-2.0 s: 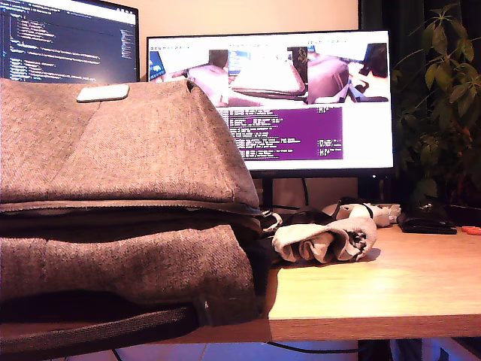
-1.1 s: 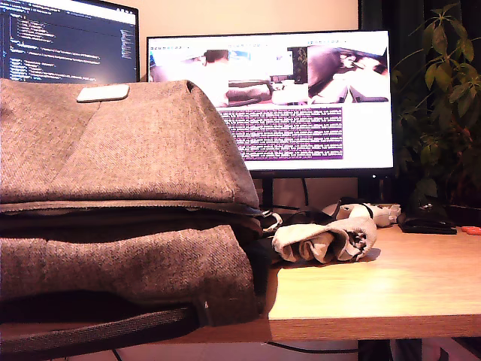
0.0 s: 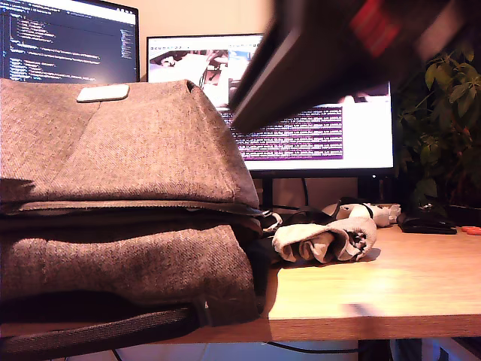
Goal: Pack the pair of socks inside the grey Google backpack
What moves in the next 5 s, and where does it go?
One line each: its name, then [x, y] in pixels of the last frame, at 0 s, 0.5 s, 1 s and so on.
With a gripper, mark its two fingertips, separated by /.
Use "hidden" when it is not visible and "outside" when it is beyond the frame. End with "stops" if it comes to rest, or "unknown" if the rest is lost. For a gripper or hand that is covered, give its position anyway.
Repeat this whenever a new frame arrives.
grey backpack: [124, 211] [124, 212] [124, 212] [123, 211] [123, 207] [123, 209] [123, 211] [123, 211] [123, 203] [121, 194] [118, 181]
right gripper: [236, 131]/[229, 109] [159, 191]/[160, 132] [140, 204]/[134, 150] [120, 217]/[107, 168] [120, 213]/[113, 147] [119, 218]/[118, 154] [93, 206]/[98, 143] [106, 212]/[110, 146] [110, 173]/[107, 134] [111, 131]/[104, 109] [107, 83]/[102, 64]

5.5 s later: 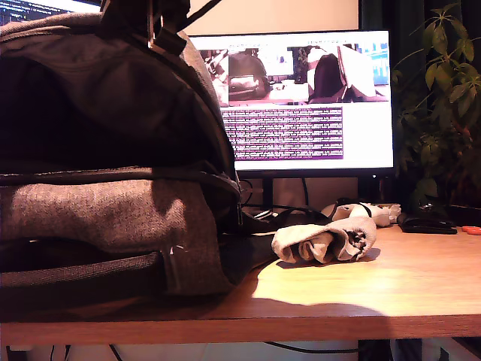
left gripper: outside outside [66, 75]/[79, 4] [84, 77]/[81, 16] [79, 79]/[76, 29] [74, 81]/[72, 41] stops
right gripper: [103, 36]/[99, 19] [100, 16]/[98, 2] [94, 15]/[101, 0] [104, 23]/[109, 0] outside outside outside outside [367, 98]/[415, 94] [339, 100]/[391, 98] [333, 143]/[384, 142]

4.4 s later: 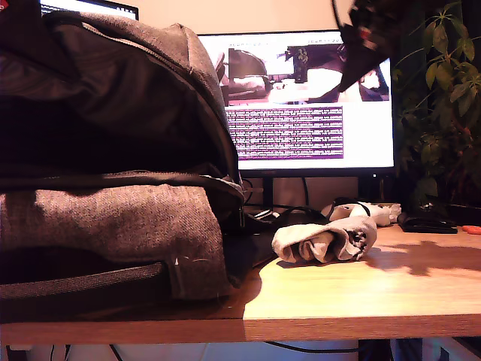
grey backpack: [116, 165] [116, 165] [116, 165] [117, 165] [117, 164] [117, 163] [119, 159] [122, 153] stops
rolled pair of light socks: [325, 241] [325, 241] [325, 241] [323, 241] [321, 241] [314, 240] [332, 173] [347, 124] [370, 93] [403, 76] [361, 75]
left gripper: [74, 81]/[72, 41] [75, 81]/[73, 41] [75, 81]/[73, 41] [78, 78]/[75, 39] [81, 75]/[78, 36] [82, 74]/[80, 35] [80, 44]/[78, 10] outside outside outside outside
right gripper: [340, 92]/[392, 89] [334, 134]/[385, 133] [328, 177]/[378, 177] [327, 201]/[373, 205] [328, 220]/[369, 229] [330, 225]/[358, 234] [343, 153]/[363, 158] [353, 101]/[369, 105] [381, 61]/[397, 69] [415, 38]/[433, 44] [363, 21]/[382, 26]

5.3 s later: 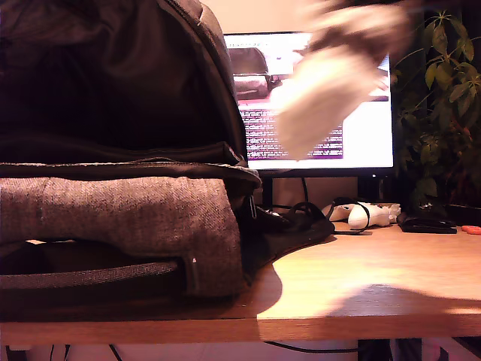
grey backpack: [125, 153] [126, 152] [128, 151] [133, 144] [130, 140] [128, 146] stops
rolled pair of light socks: [336, 75] [194, 88] [107, 88] [119, 104] [157, 106] [133, 109] [151, 120] hidden hidden hidden hidden
right gripper: [332, 11]/[352, 15] [193, 30]/[210, 31] [110, 44]/[129, 45] [141, 82]/[161, 86] [182, 100]/[203, 113] [152, 94]/[177, 110] [138, 91]/[188, 112] [138, 72]/[201, 104] [165, 59]/[224, 88] [206, 57]/[269, 71] outside

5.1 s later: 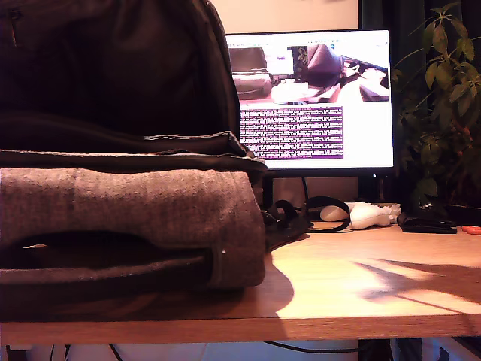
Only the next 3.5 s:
grey backpack: [129, 147] [132, 147] [137, 155] [141, 175] [146, 205] stops
left gripper: outside outside outside [136, 78]/[141, 58] [114, 81]/[125, 57] [138, 62]/[147, 50] [91, 50]/[99, 39] [44, 37]/[51, 29]
right gripper: outside [280, 30]/[277, 24] [278, 38]/[275, 32] [277, 53]/[274, 47] [278, 55]/[275, 50] [283, 62]/[280, 56] [348, 58]/[344, 52] [413, 54]/[409, 48]

